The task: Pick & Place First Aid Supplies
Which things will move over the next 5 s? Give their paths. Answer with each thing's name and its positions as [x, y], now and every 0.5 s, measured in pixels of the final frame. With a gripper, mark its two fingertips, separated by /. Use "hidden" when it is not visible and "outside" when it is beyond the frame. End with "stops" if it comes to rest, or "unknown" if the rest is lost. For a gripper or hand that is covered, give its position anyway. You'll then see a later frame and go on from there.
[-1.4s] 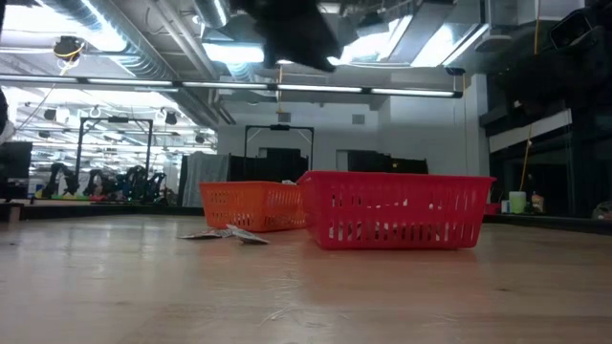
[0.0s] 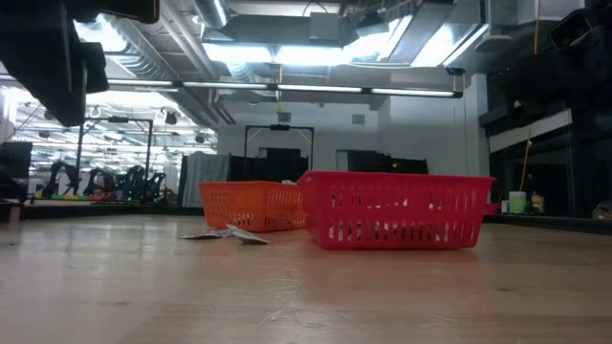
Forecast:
small white first aid packet: [207, 234] [207, 234] [207, 234] [207, 234] [207, 234] [207, 234] [207, 234] [207, 234] [223, 199] [240, 165] [320, 76]
small white first aid packet: [247, 235] [247, 235] [247, 235] [247, 235] [247, 235] [247, 235] [247, 235] [247, 235] [259, 236] [271, 237] [275, 238]
robot's left gripper: [72, 126]/[57, 100] [67, 171]/[43, 155] [110, 174]/[95, 162] [118, 176]/[103, 164] [129, 169]/[112, 155] [196, 174]/[187, 170] [207, 215]/[197, 219] [209, 235]/[203, 242] [188, 256]/[188, 256] [212, 186]/[212, 185] [315, 60]/[315, 59]

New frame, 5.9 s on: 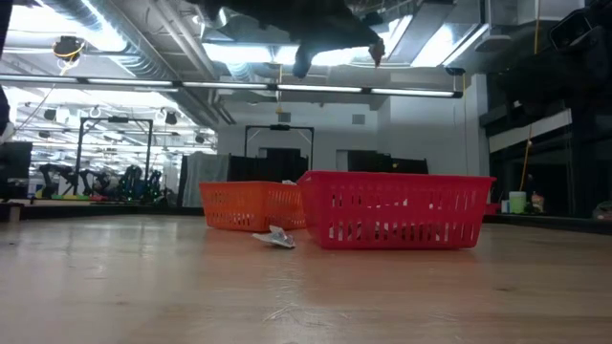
small white first aid packet: [377, 51] [397, 85] [414, 152] hidden hidden hidden hidden hidden hidden hidden hidden
robot's left gripper: [377, 42]/[377, 42] [398, 83]/[398, 82] [415, 146]/[415, 146] [395, 163]/[401, 161] [359, 136]/[362, 133] [268, 125]/[269, 121] [204, 142]/[192, 139] [200, 146]/[181, 143] [242, 232]/[216, 238] [282, 238]/[265, 248] [243, 256]/[226, 267]

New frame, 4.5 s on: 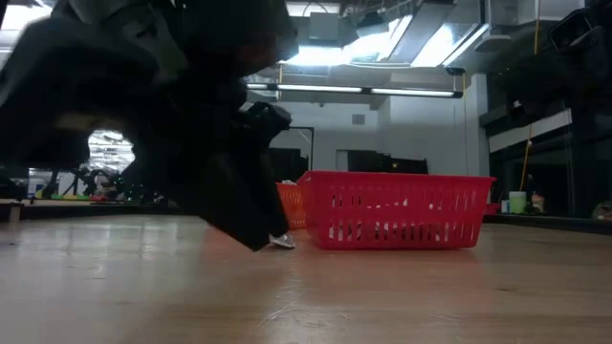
small white first aid packet: [275, 238] [275, 238] [275, 238] [277, 238] [281, 238] [275, 229] [247, 194] [304, 131] [382, 60] [402, 75] hidden
robot's left gripper: [282, 238]/[265, 248] [243, 256]/[226, 267] [254, 227]/[242, 237] [280, 221]/[264, 232] [288, 244]/[272, 254] [264, 258]/[263, 259] [245, 193]/[244, 192] [309, 78]/[309, 78] outside [407, 67]/[407, 67] [423, 130]/[423, 130]

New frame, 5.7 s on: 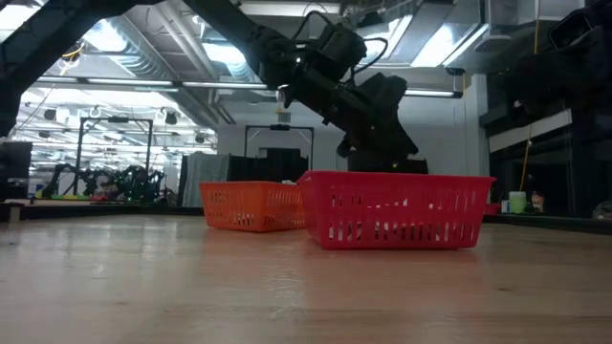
robot's left gripper: [407, 156]/[416, 151] [416, 126]/[422, 116] [340, 96]/[342, 86] [265, 73]/[263, 60] [224, 70]/[220, 58] [207, 80]/[203, 68] [195, 84]/[194, 72] [187, 87]/[187, 77] [178, 71]/[173, 59] [169, 76]/[159, 63] [159, 109]/[148, 97]

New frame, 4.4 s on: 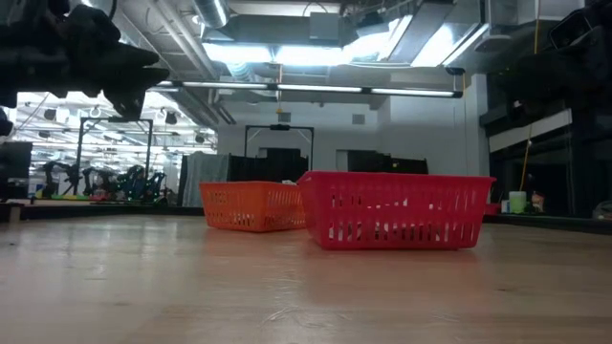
robot's left gripper: [169, 74]/[159, 61] [152, 104]/[140, 90] [164, 123]/[157, 113] stops

